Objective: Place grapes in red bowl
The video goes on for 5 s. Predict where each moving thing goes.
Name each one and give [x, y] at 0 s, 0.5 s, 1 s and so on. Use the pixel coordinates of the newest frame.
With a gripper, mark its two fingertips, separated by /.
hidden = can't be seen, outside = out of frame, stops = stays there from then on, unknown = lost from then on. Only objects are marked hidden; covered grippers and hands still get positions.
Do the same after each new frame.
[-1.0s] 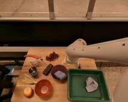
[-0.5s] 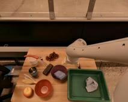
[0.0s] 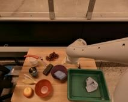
robot's right gripper: [64, 64]/[78, 65] [64, 64]/[78, 65] [64, 64]/[78, 65] [62, 63]/[76, 63] [50, 58]/[64, 56] [44, 52]/[58, 50] [45, 52]/[58, 51] [45, 53]/[58, 52] [46, 53]/[57, 53] [47, 53]/[58, 53] [50, 56]/[60, 55]

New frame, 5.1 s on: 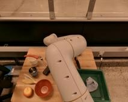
bunch of dark red grapes: hidden [51, 57] [50, 56] [49, 55] [47, 59] [45, 63] [44, 65] [44, 68] [41, 83] [42, 89] [46, 86]
robot's right gripper: [51, 56]/[59, 56] [52, 56]/[54, 56] [51, 54]/[51, 54] [53, 49]/[53, 49] [49, 50]/[50, 50] [45, 59]/[46, 58] [44, 61]/[45, 61] [44, 63]/[45, 63] [42, 78]/[43, 78] [36, 93]/[41, 90] [37, 90]/[51, 83]

